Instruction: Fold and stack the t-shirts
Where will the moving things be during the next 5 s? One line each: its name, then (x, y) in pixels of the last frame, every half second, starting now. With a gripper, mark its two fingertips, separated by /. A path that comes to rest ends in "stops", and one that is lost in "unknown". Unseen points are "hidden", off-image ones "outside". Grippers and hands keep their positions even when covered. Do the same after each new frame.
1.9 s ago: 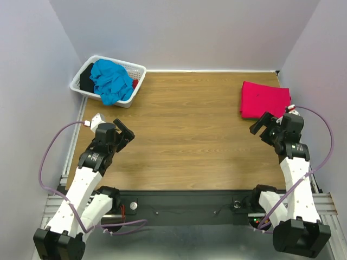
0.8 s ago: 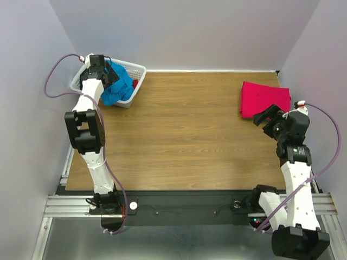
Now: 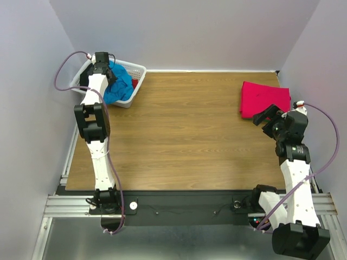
blue t-shirt: (113, 82) (113, 70) (179, 81) (192, 133) (197, 154) (197, 154) (197, 155) (198, 152) (188, 134) (180, 124) (181, 92)
robot's left gripper: (112, 83)/(112, 83) (112, 53)/(112, 53) (151, 49)/(155, 51) (143, 120)/(160, 114) (149, 158)/(164, 152) (152, 148)/(168, 144) (157, 146)/(167, 145) (163, 142)/(163, 142) (146, 110)/(146, 110) (115, 88)/(115, 88) (130, 51)/(130, 51)
robot's right gripper: (254, 115)/(267, 126) (253, 116)/(267, 127) (254, 116)/(268, 127) (255, 118)/(270, 129) (214, 154)/(230, 158) (219, 171)/(236, 179) (219, 184)/(234, 191) (225, 188)/(225, 188) (241, 118)/(241, 118) (261, 86)/(261, 86) (233, 50)/(233, 50)

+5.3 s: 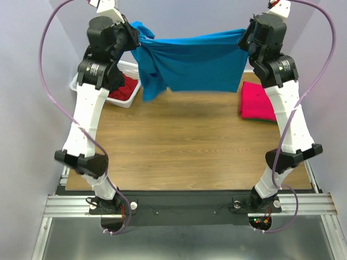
blue t-shirt: (186, 62) (190, 90) (191, 121) (191, 121) (191, 122) (191, 122) (191, 122) (191, 122) (191, 123) (189, 125) (188, 127)
robot's left gripper: (136, 32)/(136, 32) (139, 133)/(154, 129) (133, 147)/(148, 138) (150, 123)/(166, 117) (157, 133)/(173, 130) (141, 159)/(158, 153) (143, 138)/(160, 132) (152, 140)/(158, 139) (154, 141)/(154, 141) (150, 172)/(150, 172) (144, 181)/(161, 173)
robot's right gripper: (247, 32)/(247, 32) (247, 126)/(249, 127) (238, 136)/(256, 144) (220, 137)/(237, 143) (221, 141)/(237, 148) (223, 139)/(239, 147) stops

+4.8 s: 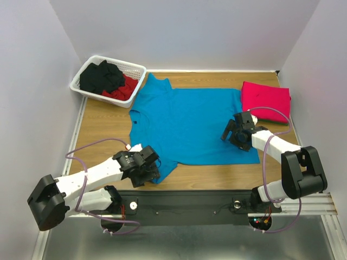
blue t-shirt: (188, 127) (188, 127) (188, 127) (188, 128) (188, 129) (188, 129) (188, 129) (188, 129) (190, 125) (191, 121) (191, 120)
robot's left gripper: (144, 184)/(158, 177) (150, 156)/(167, 148) (144, 142)/(159, 134) (144, 142)/(158, 134) (144, 142)/(158, 134) (143, 143)/(157, 135) (140, 117)/(157, 110) (146, 106)/(162, 104) (148, 99)/(163, 98) (149, 92)/(164, 90) (148, 81)/(165, 78)
robot's right gripper: (224, 139)/(239, 147) (223, 141)/(239, 147) (161, 172)/(171, 159) (153, 179)/(160, 163) (163, 190)/(170, 174) (176, 190)/(188, 177) (207, 108)/(225, 112) (214, 97)/(230, 100) (216, 90)/(231, 92) (216, 86)/(231, 88) (217, 83)/(232, 85)

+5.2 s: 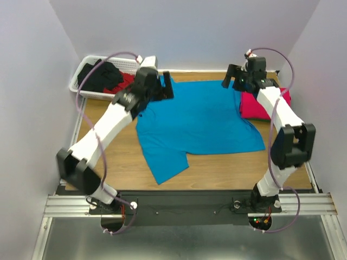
blue t-shirt: (191, 120) (191, 120) (191, 120) (191, 120) (191, 120) (190, 120) (189, 120) (189, 120) (188, 120) (187, 122) (185, 125)
robot's left gripper: (152, 95)/(172, 92) (149, 179)/(167, 175) (154, 185)/(170, 179) (155, 183)/(166, 178) (162, 177)/(162, 177) (155, 178)/(155, 178) (151, 171)/(151, 171) (148, 169)/(148, 169) (149, 168)/(149, 168) (145, 171)/(145, 171) (143, 174)/(143, 174)
robot's right gripper: (222, 84)/(238, 88) (229, 129)/(245, 137) (232, 129)/(247, 138) (232, 133)/(247, 142) (234, 133)/(249, 143) (246, 139)/(260, 152) (253, 147)/(266, 161) (251, 146)/(261, 158) (256, 154)/(256, 154) (252, 152)/(252, 152) (252, 153)/(252, 153)

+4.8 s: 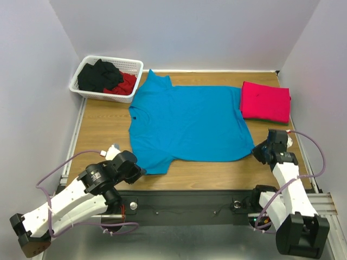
robot's left gripper: (145, 171)/(145, 171) (144, 175)/(144, 175) (144, 175)/(144, 175) (144, 174)/(144, 174) (144, 174)/(144, 174) (143, 175)/(143, 175) (143, 175)/(143, 175) (146, 157)/(146, 157) (142, 139)/(142, 139) (140, 125)/(140, 125) (137, 120)/(137, 120)
robot's right gripper: (252, 152)/(252, 152) (253, 159)/(253, 159) (249, 154)/(254, 163) (249, 157)/(256, 166) (252, 160)/(252, 160) (253, 155)/(253, 155) (256, 158)/(256, 158) (255, 149)/(255, 149) (255, 139)/(255, 139) (254, 132)/(254, 132) (251, 131)/(251, 131)

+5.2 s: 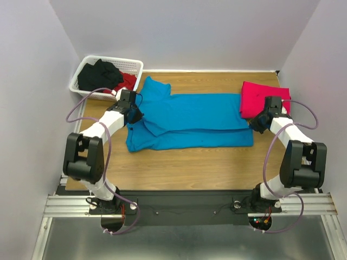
blue t-shirt: (184, 118) (184, 118) (184, 118) (184, 118) (185, 117) (185, 116) (185, 116) (185, 116) (185, 120) (185, 129) (185, 133)
robot's left gripper: (140, 118)/(140, 118) (135, 115)/(150, 107) (150, 124)/(165, 118) (152, 132)/(167, 125) (154, 130)/(168, 123) (158, 119)/(172, 112) (163, 105)/(178, 99) (152, 117)/(168, 110) (145, 143)/(159, 136) (135, 162)/(149, 151) (132, 168)/(146, 156)
robot's right gripper: (251, 126)/(251, 126) (242, 117)/(253, 128) (224, 124)/(237, 133) (221, 130)/(235, 138) (221, 130)/(236, 138) (221, 129)/(235, 137) (221, 128)/(235, 136) (223, 128)/(237, 136) (222, 131)/(237, 138) (227, 149)/(241, 159) (227, 155)/(241, 166)

